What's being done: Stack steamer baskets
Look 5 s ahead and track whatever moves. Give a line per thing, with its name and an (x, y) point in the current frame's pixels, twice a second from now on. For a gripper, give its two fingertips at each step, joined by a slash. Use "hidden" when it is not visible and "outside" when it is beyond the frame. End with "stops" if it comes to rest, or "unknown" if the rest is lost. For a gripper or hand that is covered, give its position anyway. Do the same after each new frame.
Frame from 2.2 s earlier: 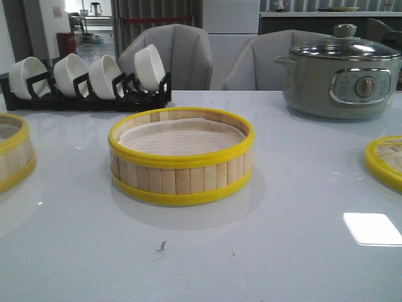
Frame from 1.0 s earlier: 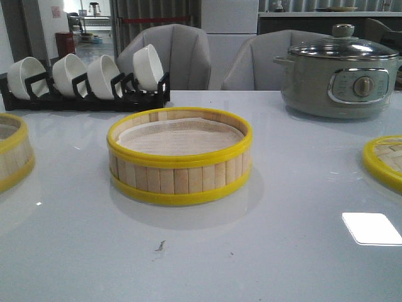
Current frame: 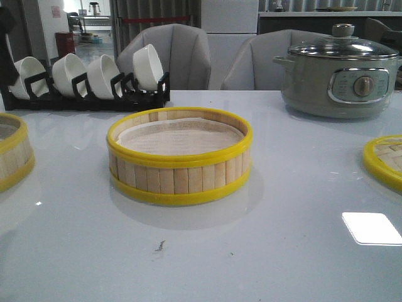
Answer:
bamboo steamer basket with yellow rims: (15, 152) (15, 152) (20, 137) (89, 105) (166, 94) (176, 114) (177, 117) stops
left gripper: (12, 84)/(0, 79) (41, 148)/(0, 140) (45, 131)/(19, 124) (134, 93)/(118, 86) (235, 86)/(217, 79) (246, 117)/(228, 109) (246, 101)/(228, 94) (242, 47)/(225, 45) outside outside outside

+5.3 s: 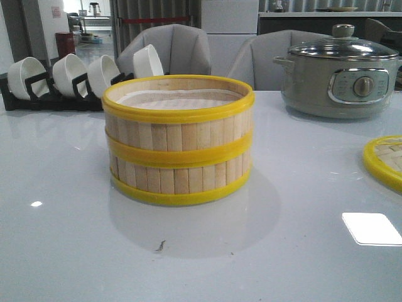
woven steamer lid with yellow rim: (384, 162) (384, 162) (384, 162) (384, 162) (384, 162) (384, 162) (384, 162) (384, 162) (383, 159) (376, 142) (347, 124)

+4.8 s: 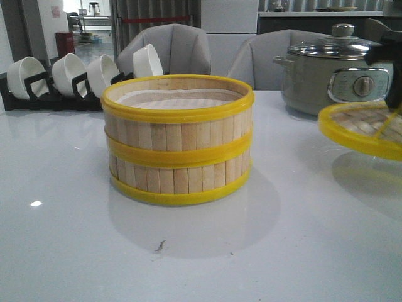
woven steamer lid with yellow rim: (372, 130) (302, 113) (232, 97) (178, 84) (177, 85) (176, 87) stops
right gripper: (393, 108)/(401, 109) (313, 90)/(326, 90) (234, 71)/(249, 70) (172, 57)/(190, 56) (170, 58)/(189, 57) (169, 61)/(187, 60) (166, 64)/(187, 63) (166, 43)/(194, 42) (170, 11)/(202, 11) outside outside

